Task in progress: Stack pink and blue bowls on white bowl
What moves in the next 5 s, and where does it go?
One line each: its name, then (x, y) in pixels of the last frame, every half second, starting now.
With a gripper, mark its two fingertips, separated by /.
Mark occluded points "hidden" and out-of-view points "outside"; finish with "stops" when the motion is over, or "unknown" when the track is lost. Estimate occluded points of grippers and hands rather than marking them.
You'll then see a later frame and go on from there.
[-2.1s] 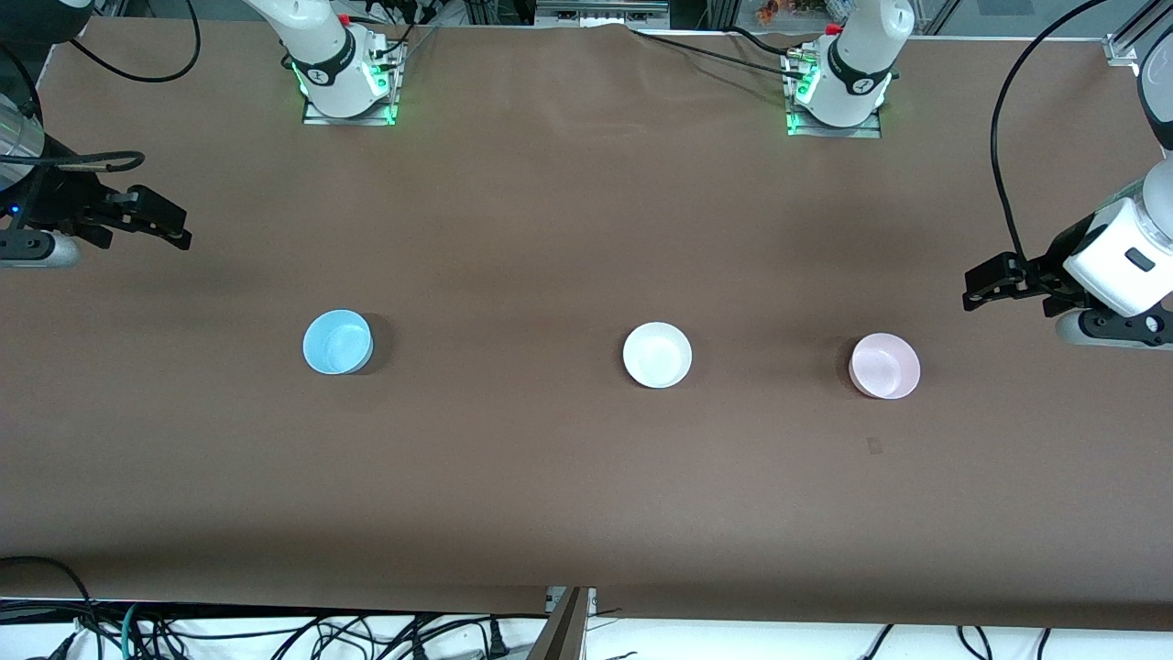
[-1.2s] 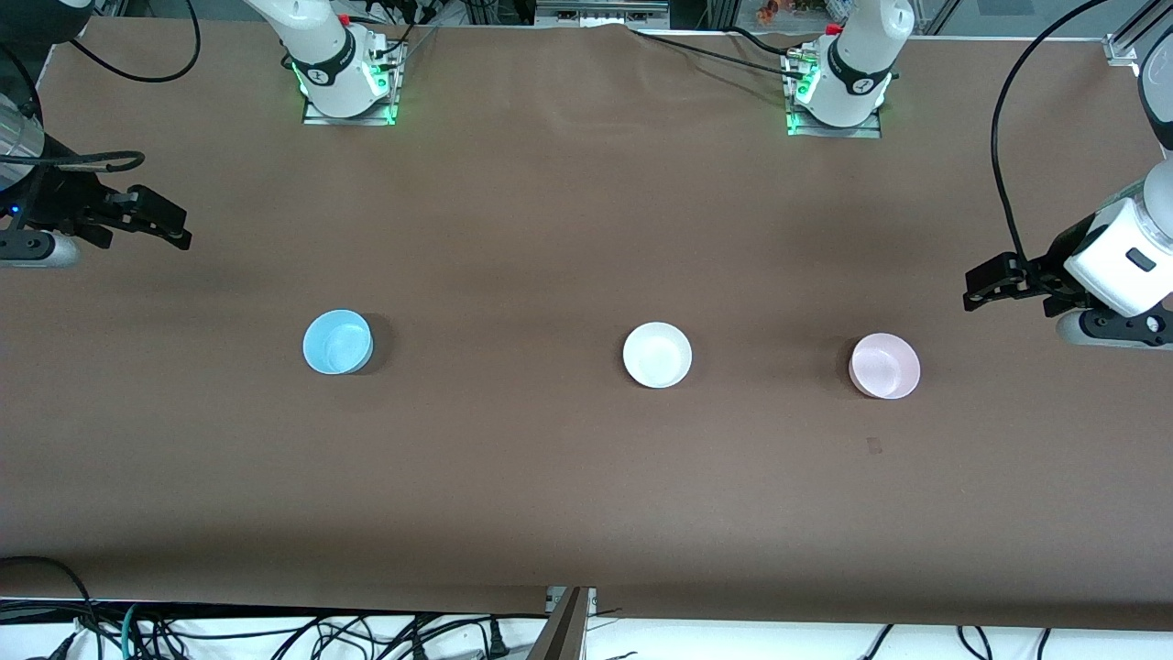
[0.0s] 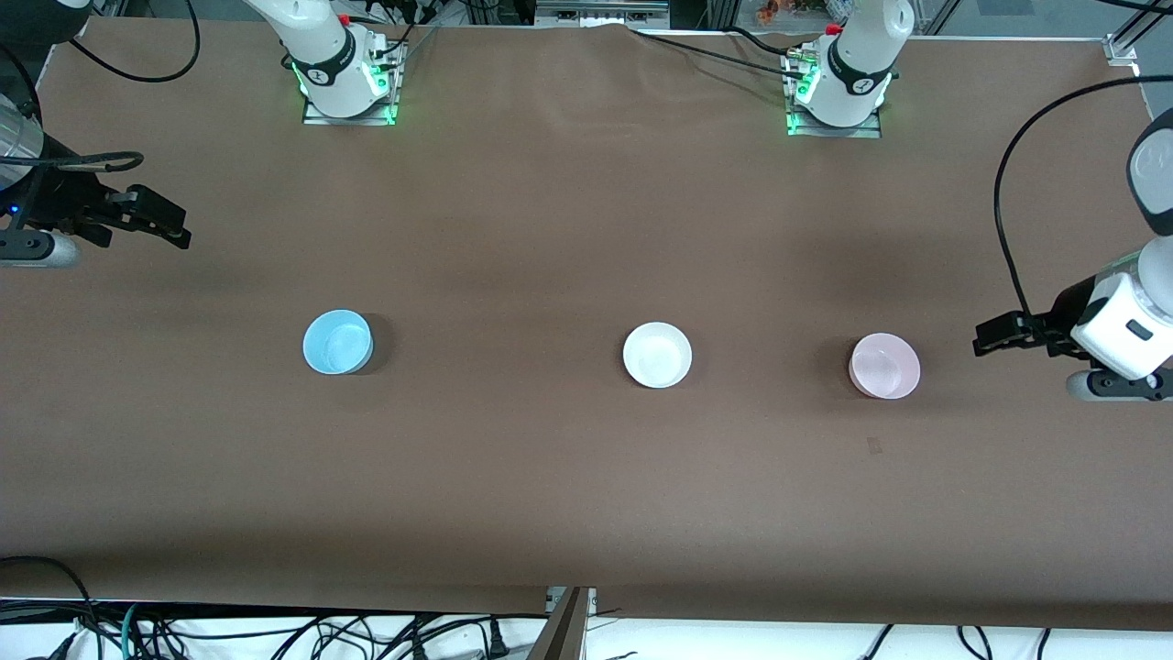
robot's left gripper: (978, 348)/(1044, 348) (970, 370)/(1032, 368) (951, 382)/(1009, 380) (934, 378)/(988, 375) (916, 380)/(966, 376) (911, 375)/(959, 370) (902, 374)/(949, 369) (893, 374)/(938, 368) (893, 374)/(934, 369) (893, 374)/(926, 370) (896, 374)/(919, 372)

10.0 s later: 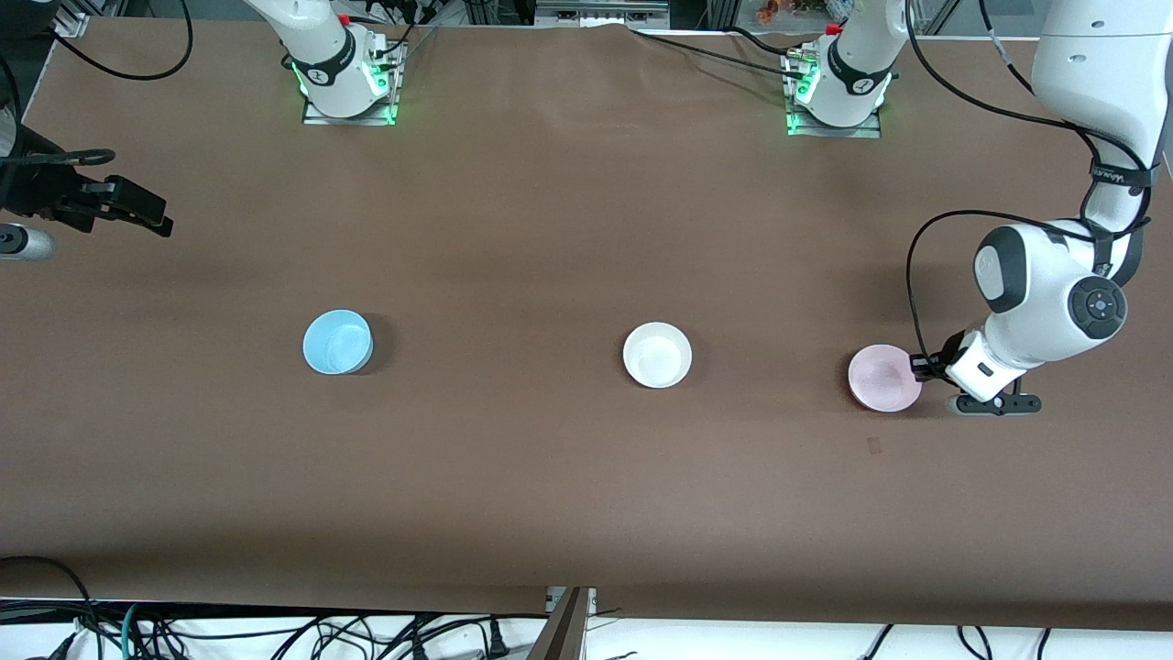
pink bowl: (885, 378) (886, 379) (837, 376) (787, 373) (735, 363) (689, 355) (669, 349) (656, 350) stops
robot's left gripper: (917, 376)/(919, 376) (919, 379)/(920, 379) (889, 377)/(890, 377) (822, 367)/(823, 367) (767, 351)/(768, 351) (716, 341)/(717, 340) (700, 335)/(701, 334) (684, 336)/(685, 336) stops
robot's right gripper: (94, 225)/(166, 230) (94, 225)/(166, 230) (94, 225)/(166, 230) (94, 225)/(166, 230) (95, 225)/(166, 230) (92, 226)/(163, 231) (95, 227)/(166, 230) (108, 222)/(180, 220) (128, 222)/(196, 220) (145, 238)/(210, 236) (125, 228)/(193, 226)

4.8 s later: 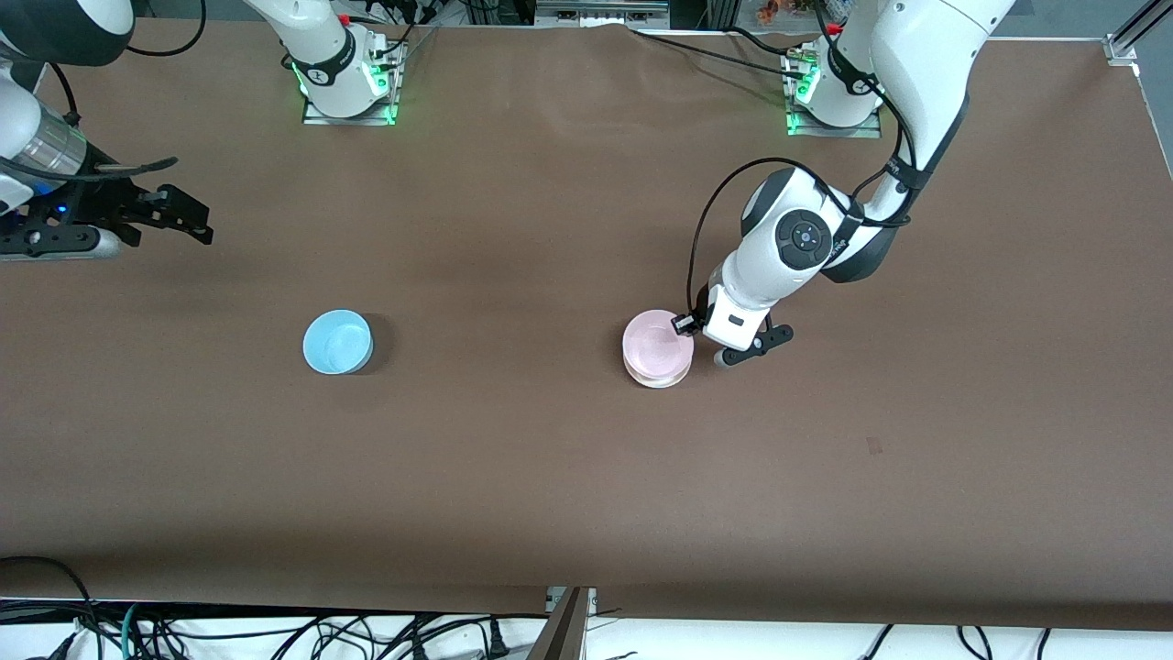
blue bowl: (337, 343) (337, 343) (337, 343) (337, 343) (337, 343) (337, 343) (337, 343) (337, 343) (337, 341) (415, 332) (514, 320)
robot's left gripper: (686, 330)/(686, 330) (686, 330)/(686, 329) (685, 330)/(687, 329) (679, 332)/(693, 327) (683, 338)/(697, 332) (714, 328)/(729, 322) (784, 326)/(802, 321) (880, 331)/(901, 329) (932, 318)/(954, 316) (952, 289)/(976, 288) (994, 294)/(1021, 290)
robot's right gripper: (140, 240)/(206, 238) (120, 221)/(189, 219) (120, 220)/(189, 218) (156, 248)/(219, 247) (237, 316)/(287, 316) (265, 334)/(308, 332) (286, 338)/(318, 336) (294, 338)/(313, 337) (307, 340)/(308, 340) (310, 349)/(311, 349) (440, 322)/(441, 322)

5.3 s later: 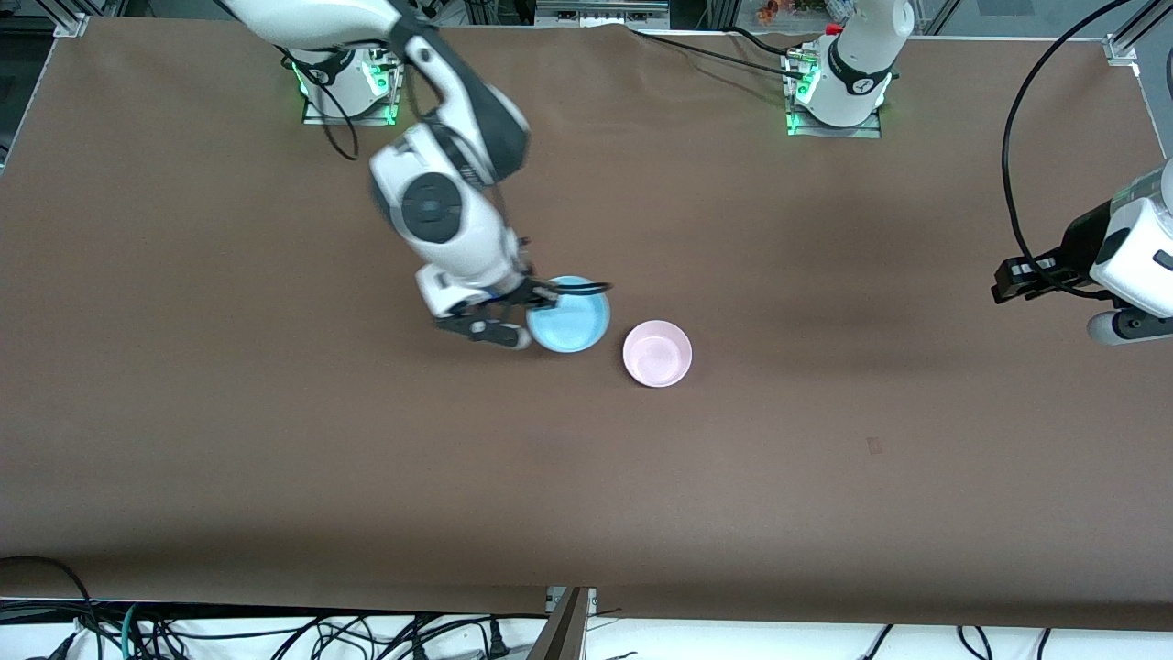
blue bowl: (568, 313) (641, 318) (660, 330) (661, 340) (662, 346) stops
robot's left gripper: (995, 294)/(1022, 290) (990, 295)/(1019, 290) (990, 283)/(1022, 280) (968, 264)/(1022, 261) (959, 262)/(1022, 264) (960, 261)/(1022, 264) (956, 260)/(1018, 264) (964, 262)/(1028, 265) stops
robot's right gripper: (536, 305)/(537, 305) (622, 305)/(623, 306) (624, 324)/(625, 324) (635, 332)/(636, 332) (628, 340)/(629, 340) (625, 341)/(626, 341) (624, 341)/(628, 342) (605, 341)/(638, 349) (515, 366)/(565, 387) (336, 329)/(394, 354) (198, 266)/(264, 285)

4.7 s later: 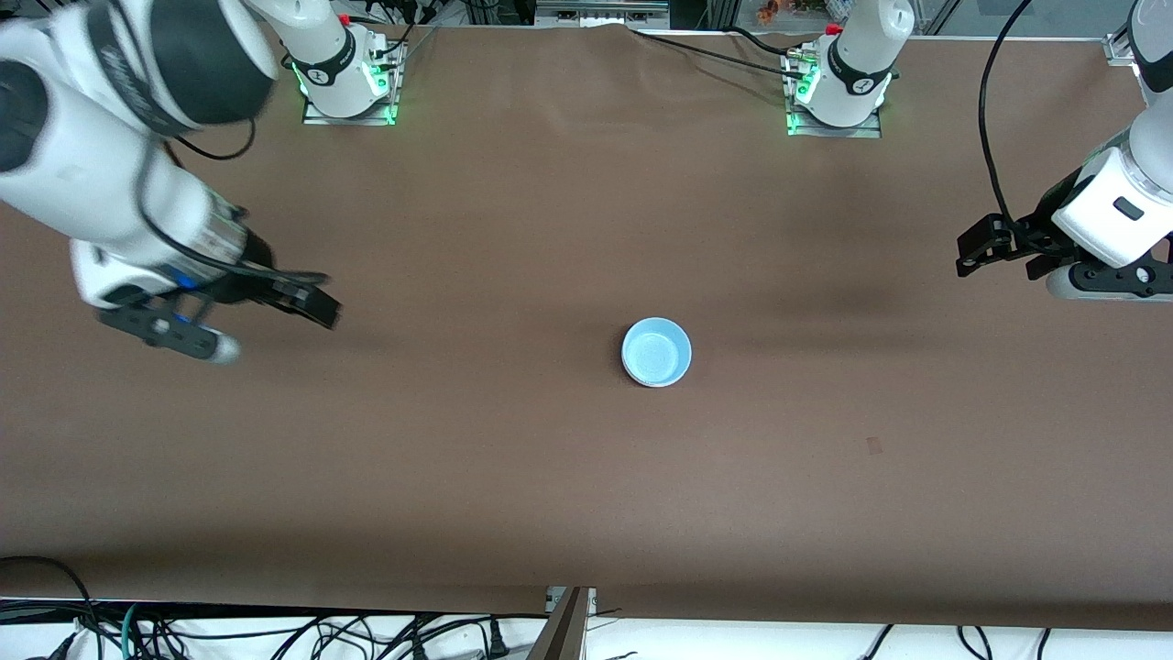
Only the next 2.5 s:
robot's right gripper: (270, 299)/(332, 322) (162, 247)/(229, 261) (120, 209)/(188, 216) (121, 219)/(191, 222) stops

